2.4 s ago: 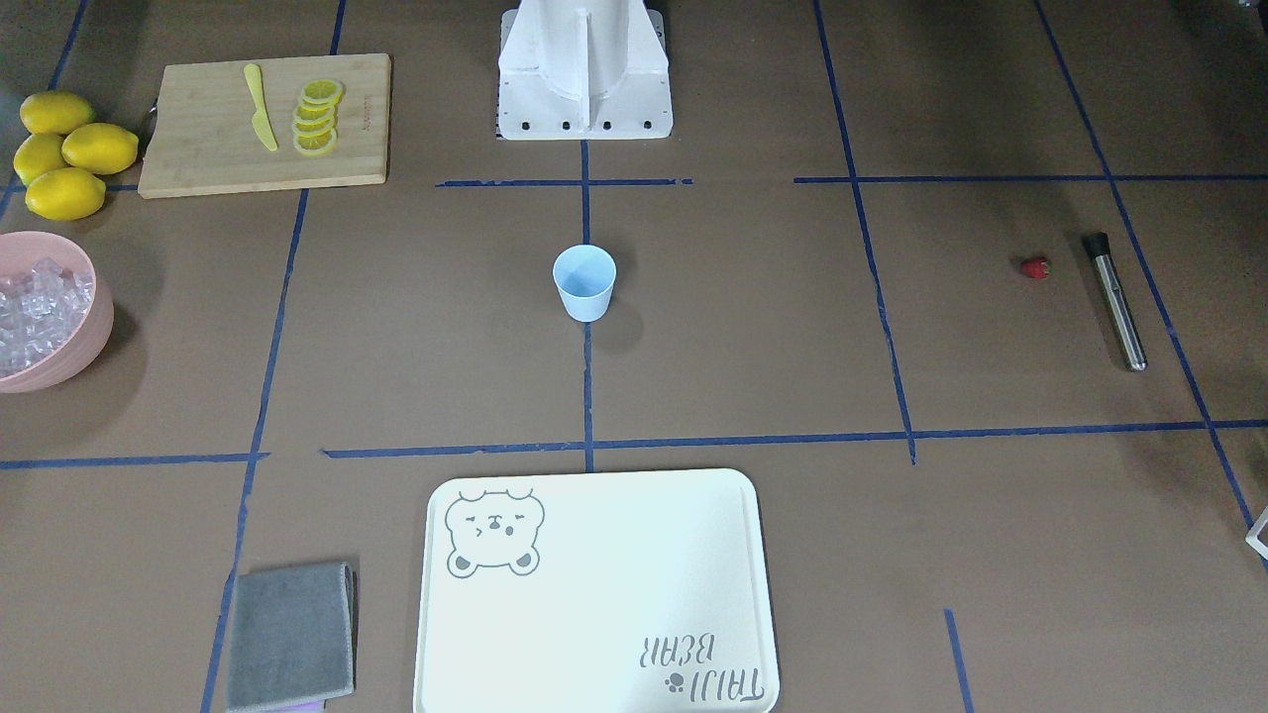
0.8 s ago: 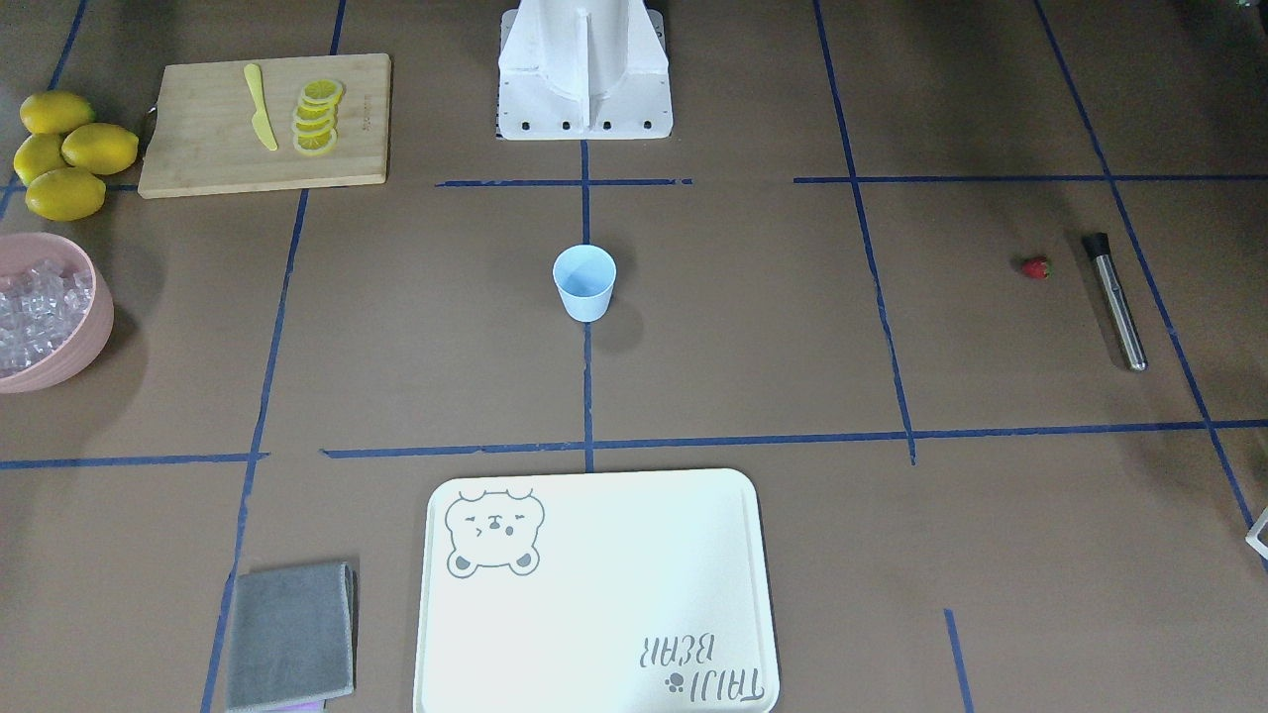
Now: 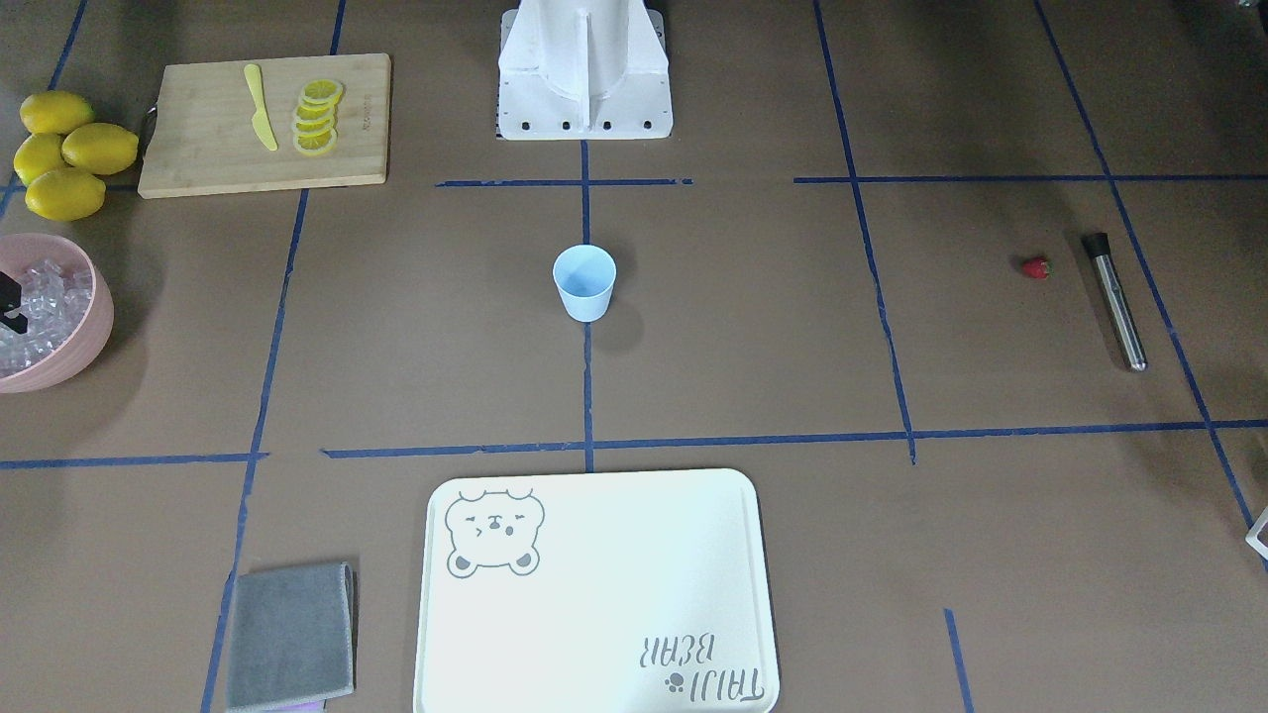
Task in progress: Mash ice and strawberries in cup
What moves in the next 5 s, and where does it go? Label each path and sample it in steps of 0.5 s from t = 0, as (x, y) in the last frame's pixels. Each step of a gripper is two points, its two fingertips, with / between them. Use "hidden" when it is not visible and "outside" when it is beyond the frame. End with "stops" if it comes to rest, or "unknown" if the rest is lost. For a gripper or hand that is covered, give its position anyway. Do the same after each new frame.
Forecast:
clear ice cube: hidden hidden hidden hidden (198, 349) (318, 321) (469, 285) (581, 265) (582, 286) stops
robot's right gripper: (22, 330)/outside (22, 333)/outside (7, 343)/outside (4, 362)/outside (160, 354)/(136, 359) (415, 333)/(392, 335) (571, 287)/(550, 287) (597, 270)/(576, 270) (615, 266)/(559, 265) (561, 300)/(486, 301) (338, 326)/(252, 343)

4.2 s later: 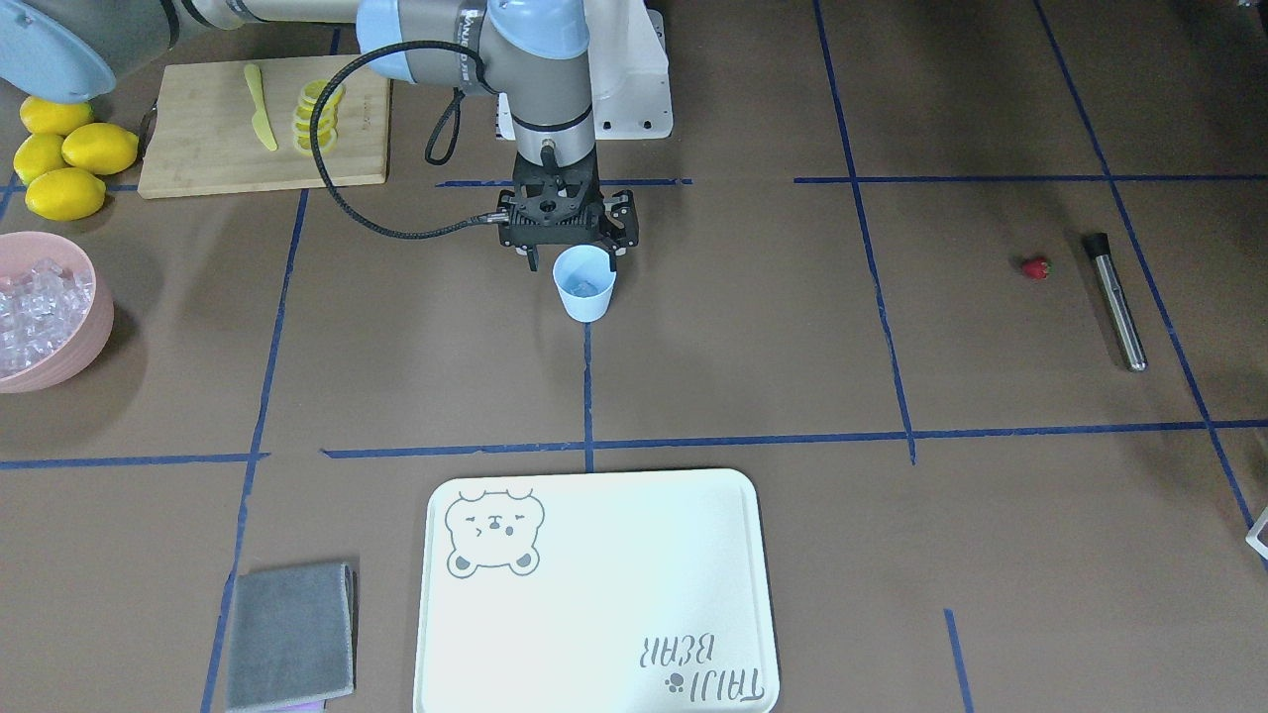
clear ice cube: (46, 301) (46, 301) (46, 301) (46, 301) (46, 301) (46, 301) (46, 301) (46, 301) (59, 302) (72, 302) (124, 302)
robot's right gripper: (612, 270)/(540, 270) (490, 326)/(411, 332) (234, 311)/(145, 334) (94, 274)/(9, 305) (64, 269)/outside (64, 280)/outside (84, 282)/(10, 308) (84, 292)/(22, 314) (69, 303)/(44, 312) (62, 307)/(37, 315) (143, 306)/(118, 313)

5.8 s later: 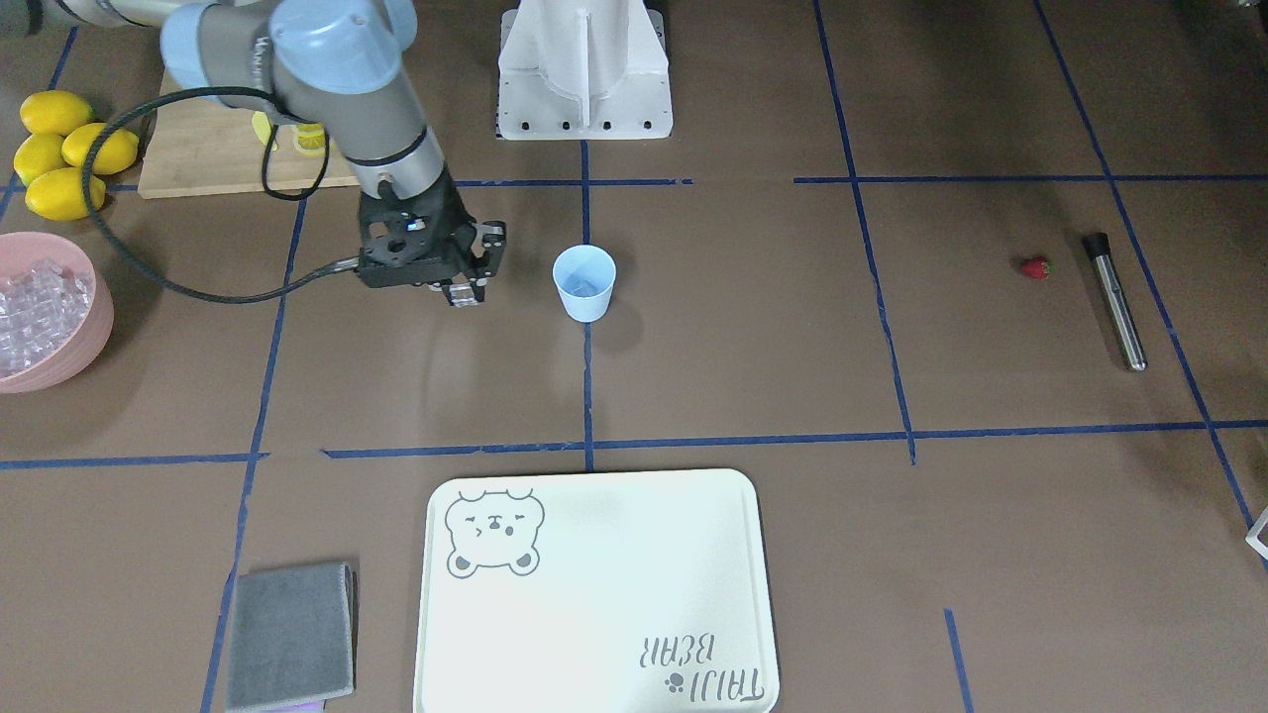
clear ice cube: (462, 293) (571, 263) (586, 271) (587, 283) (588, 295) stops
robot's right gripper: (483, 299)/(461, 302) (595, 274)/(574, 275) (604, 269)/(580, 270) (619, 269)/(552, 272) (472, 309)/(392, 318) (168, 299)/(78, 323) (51, 285)/outside (23, 304)/outside (18, 308)/outside (17, 300)/outside (13, 298)/outside

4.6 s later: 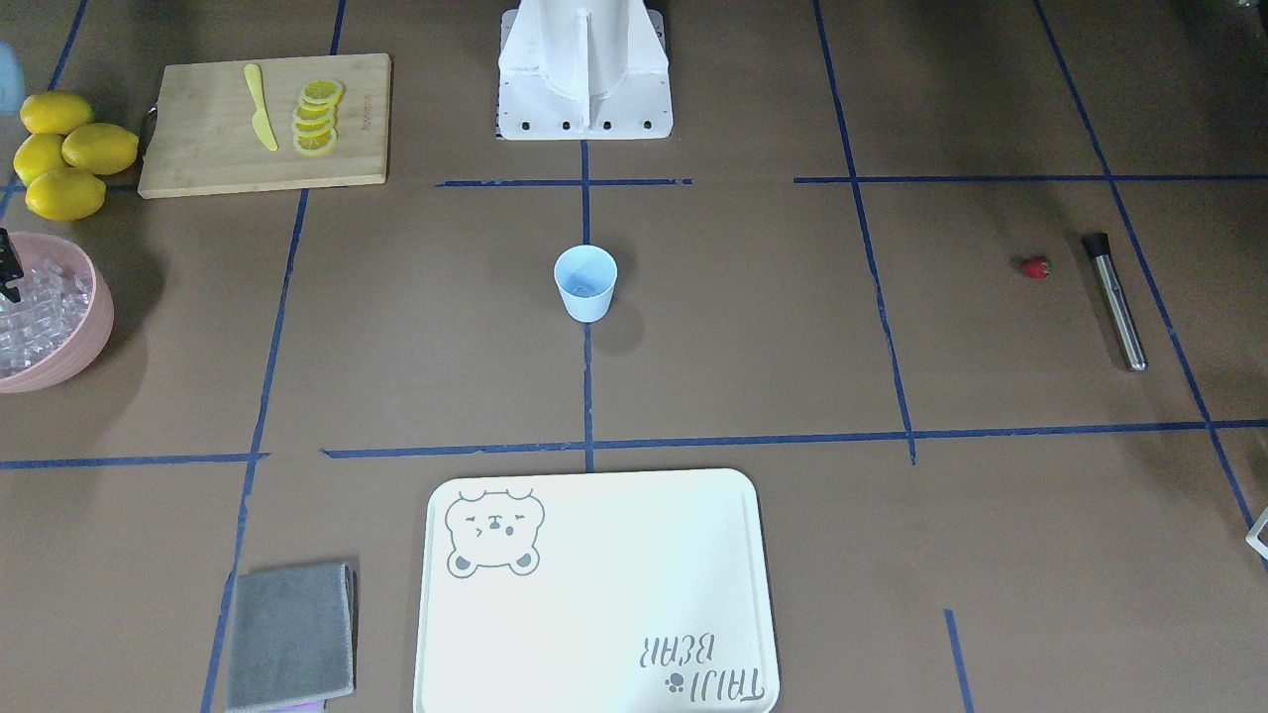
clear ice cube: hidden hidden hidden hidden (358, 287) (504, 265) (542, 264) (580, 263) (581, 272) (582, 281) (583, 285)
robot's right gripper: (15, 299)/outside (7, 301)/outside (25, 294)/outside (154, 309)/(129, 315) (384, 288)/(361, 292) (548, 270)/(526, 272) (612, 266)/(591, 267) (597, 272)/(573, 272) (618, 263)/(549, 264) (527, 310)/(447, 313) (285, 346)/(192, 363)

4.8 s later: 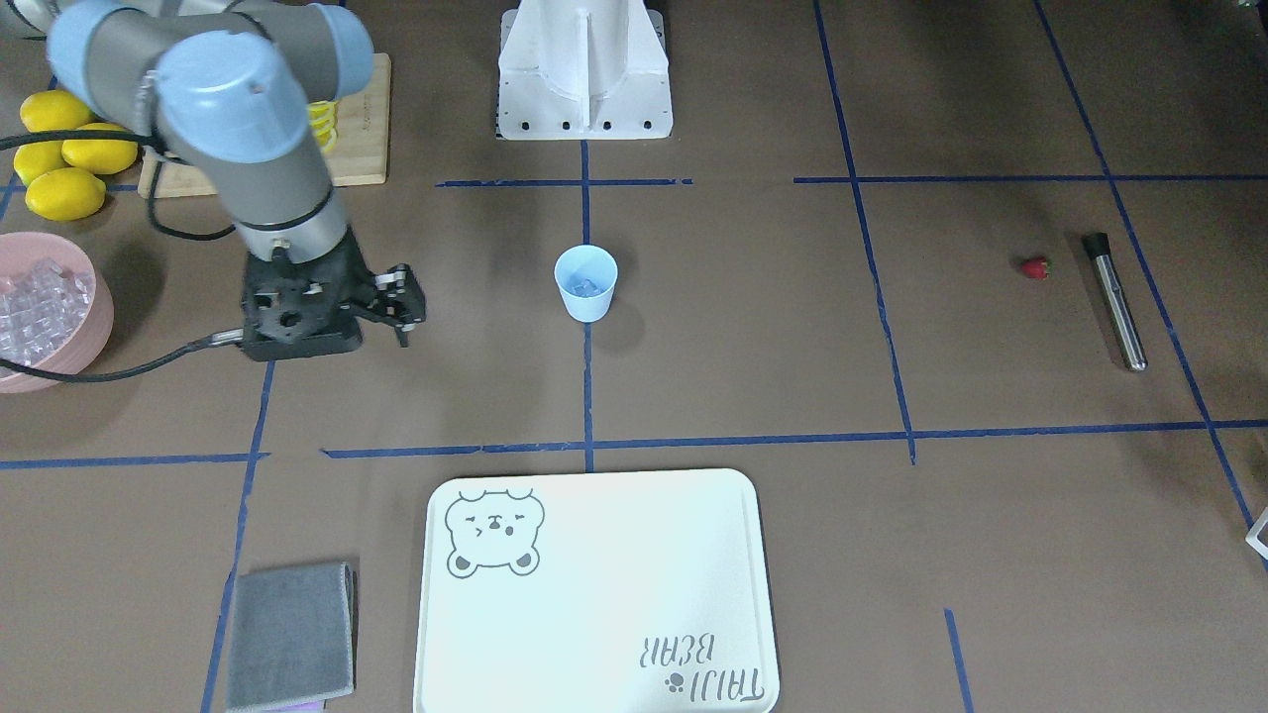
robot's left gripper: outside outside outside outside/(1266, 276) (1221, 299)/(1151, 286) (1159, 288)/(1093, 278) (1090, 289)/(1028, 281) (1075, 280)/(1014, 273) (1072, 274)/(1015, 266) (1049, 275)/(1026, 272) (1037, 277)/(1015, 273)
robot's right gripper: (410, 342)/(322, 351) (131, 335)/(29, 359) outside outside outside stops

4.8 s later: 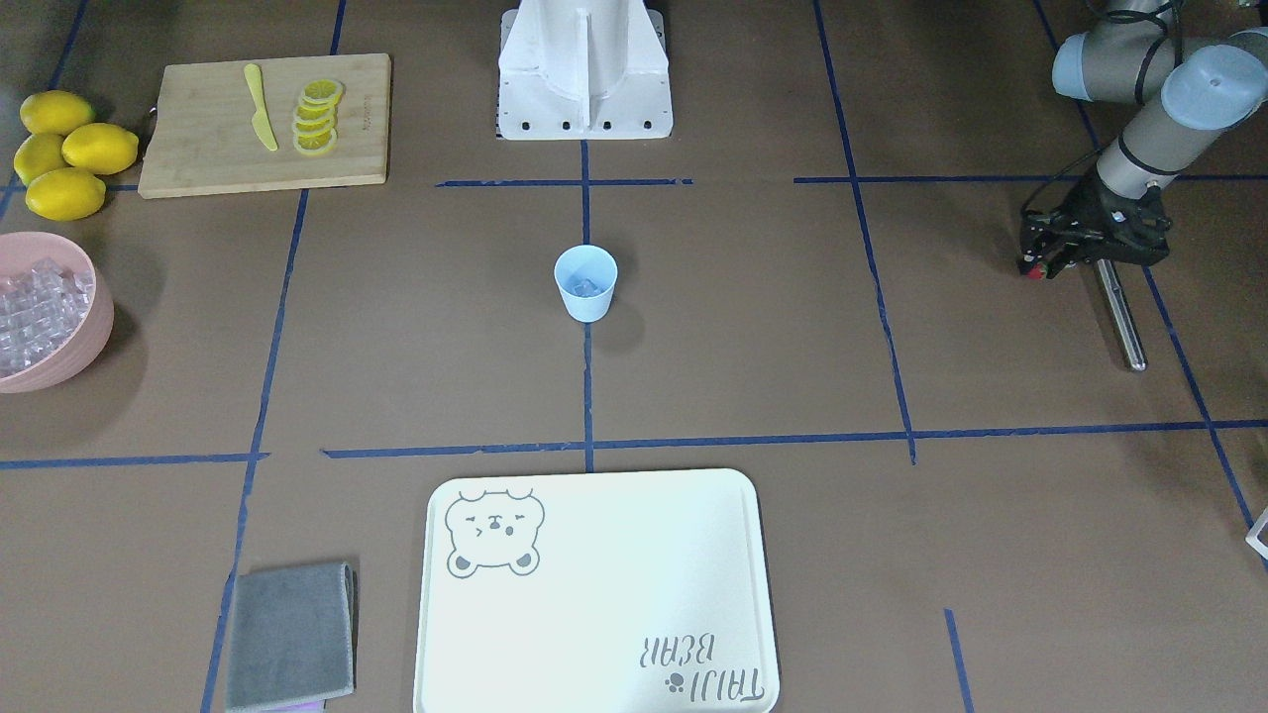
red strawberry: (1034, 269) (986, 275) (935, 281) (822, 271) (709, 260) (596, 250) (592, 272) (592, 283) stops
robot's left gripper: (1045, 275)/(1022, 271) (1022, 282)/(998, 278) (948, 286)/(921, 285) (785, 265)/(756, 268) (650, 252)/(622, 256) (606, 253)/(579, 258) (610, 248)/(560, 257) (633, 239)/(560, 251) (811, 261)/(734, 259) (1115, 283)/(1029, 271) outside/(1190, 248)

